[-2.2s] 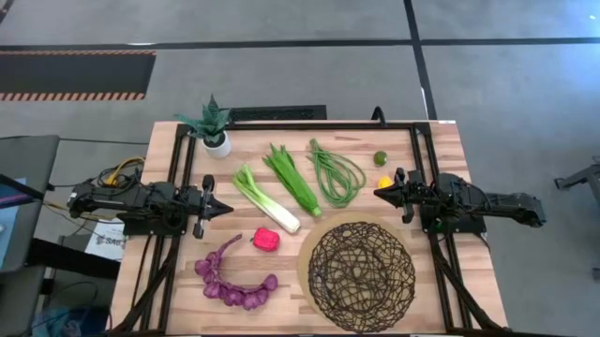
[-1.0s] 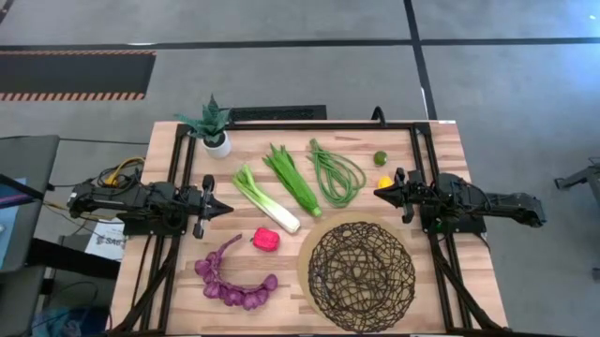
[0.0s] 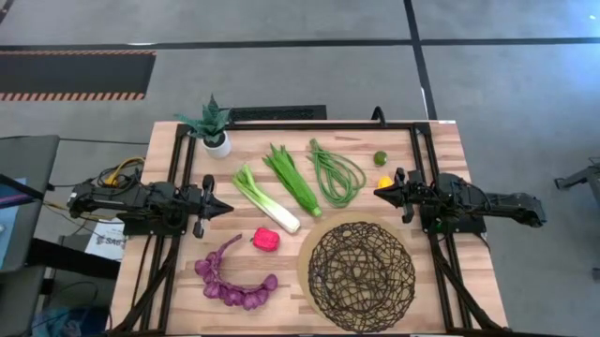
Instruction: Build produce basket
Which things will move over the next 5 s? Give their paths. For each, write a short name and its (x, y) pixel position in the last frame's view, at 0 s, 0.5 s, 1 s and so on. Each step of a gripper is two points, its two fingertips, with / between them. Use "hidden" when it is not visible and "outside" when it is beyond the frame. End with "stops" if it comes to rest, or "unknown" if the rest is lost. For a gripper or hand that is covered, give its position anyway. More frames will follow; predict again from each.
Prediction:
robot's left gripper: (234, 211)/(234, 211) (235, 202)/(235, 202) (229, 190)/(226, 201) (230, 207)/(230, 213) (226, 232)/(230, 238) (231, 242)/(233, 247) (226, 242)/(229, 247) (220, 239)/(227, 249) (224, 247)/(231, 258) (213, 255)/(221, 266) (218, 261)/(218, 261)
robot's right gripper: (374, 194)/(374, 192) (374, 192)/(374, 190) (379, 183)/(379, 179) (380, 184)/(379, 178) (380, 190)/(378, 183) (381, 193)/(378, 186) stops

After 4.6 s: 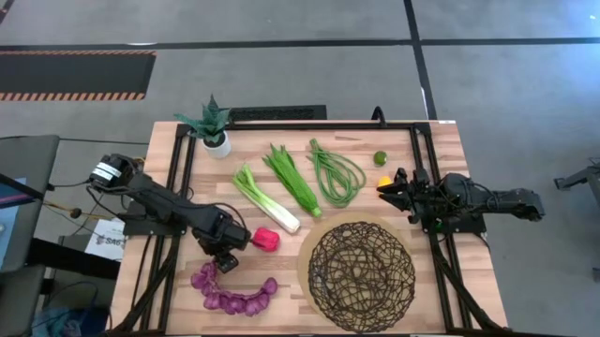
purple garlic string: (231, 288) (225, 286) (247, 271) (273, 242) (306, 268) (353, 275) (378, 270) stops
robot's left gripper: (213, 255)/(220, 266) (223, 259)/(223, 260) (253, 235)/(253, 235) (266, 204)/(266, 204) (310, 222)/(310, 222) (368, 235)/(368, 235) (387, 233)/(387, 233) (389, 242)/(389, 242) (383, 246)/(383, 246) (386, 243)/(384, 251) (380, 224)/(377, 236)
robot's right gripper: (380, 196)/(377, 189) (380, 196)/(377, 189) (380, 195)/(378, 190) (383, 193)/(381, 187) (398, 176)/(396, 170) (401, 176)/(399, 169) (400, 176)/(398, 171) (398, 179)/(396, 173) stops

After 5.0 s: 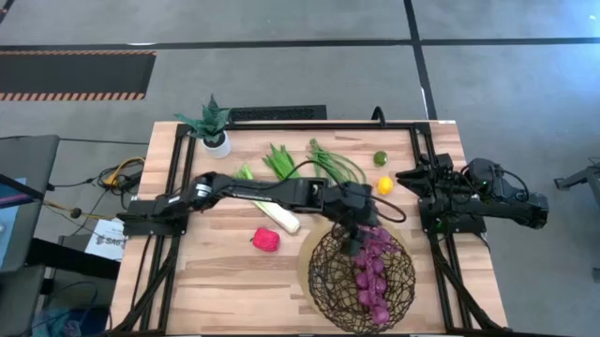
white and green celery: (265, 200) (265, 200) (265, 200) (265, 200) (265, 200) (265, 200) (263, 200) (269, 198) (288, 192) (302, 196) (302, 202)
robot's left gripper: (380, 224)/(377, 236) (297, 196)/(298, 206) (268, 213)/(267, 223) (258, 196)/(259, 206) (262, 196)/(262, 207) (262, 195)/(257, 207) (261, 194)/(256, 205) (262, 198)/(261, 199) (278, 187)/(277, 188) (301, 188)/(301, 190) (303, 200)/(303, 201)
robot's right gripper: (397, 181)/(395, 175) (397, 183)/(395, 177) (399, 190)/(396, 184) (399, 188)/(396, 182) (399, 188)/(396, 183) (399, 188)/(396, 183) (399, 188)/(396, 183) (399, 188)/(396, 183) (399, 187)/(397, 183) (382, 182)/(381, 177) (340, 184)/(340, 175)

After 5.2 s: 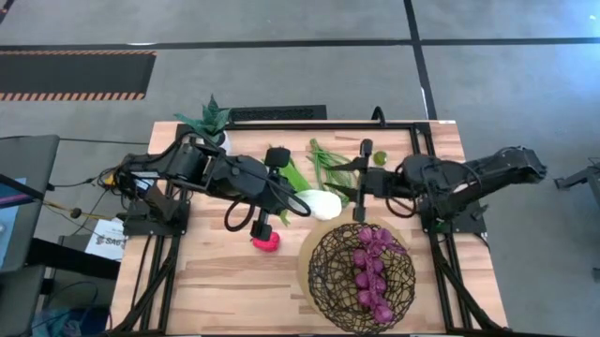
purple garlic string: (374, 272) (374, 272) (374, 272) (374, 272) (374, 272) (374, 272) (374, 272) (374, 273) (373, 279) (372, 283) (371, 284)
white and green celery: (301, 201) (298, 212) (301, 206) (310, 195) (324, 181) (354, 167) (341, 208) (360, 218) (360, 217) (358, 209) (357, 199)
robot's left gripper: (303, 201)/(302, 202) (300, 204)/(300, 205) (301, 206)/(300, 208) (306, 206)/(305, 210) (304, 195)/(301, 209) (294, 182)/(292, 196) (276, 160)/(277, 173) (273, 161)/(274, 175) stops
robot's right gripper: (323, 186)/(325, 170) (314, 239)/(311, 216) (303, 209)/(306, 185) (304, 204)/(306, 195) (322, 173)/(323, 169) (361, 147)/(363, 144) (345, 188)/(346, 185) (362, 202)/(363, 199) (350, 209)/(351, 206) (346, 191)/(346, 189) (345, 188)/(345, 186)

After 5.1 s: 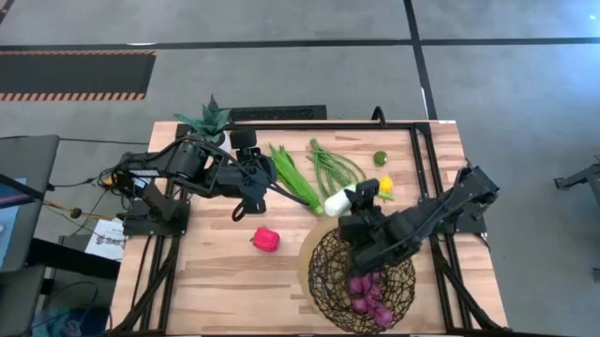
purple garlic string: (370, 285) (371, 289) (375, 306) (377, 304) stops
white and green celery: (357, 197) (370, 211) (382, 236) (369, 223) (356, 211) (362, 227) (402, 299) (378, 313) (382, 299) (385, 286) (386, 267)
black wire basket: (362, 278) (363, 281) (368, 296) (371, 299) stops
round tan mat: (355, 268) (356, 272) (359, 292) stops
robot's right gripper: (346, 195)/(346, 193) (356, 213)/(355, 211) (370, 240)/(369, 239) (357, 232)/(356, 230) (346, 207)/(346, 205) (365, 214)/(366, 211) (412, 287)/(412, 283) (389, 306)/(390, 302) (371, 304)/(372, 301) (400, 268)/(401, 265) (402, 240)/(402, 238)

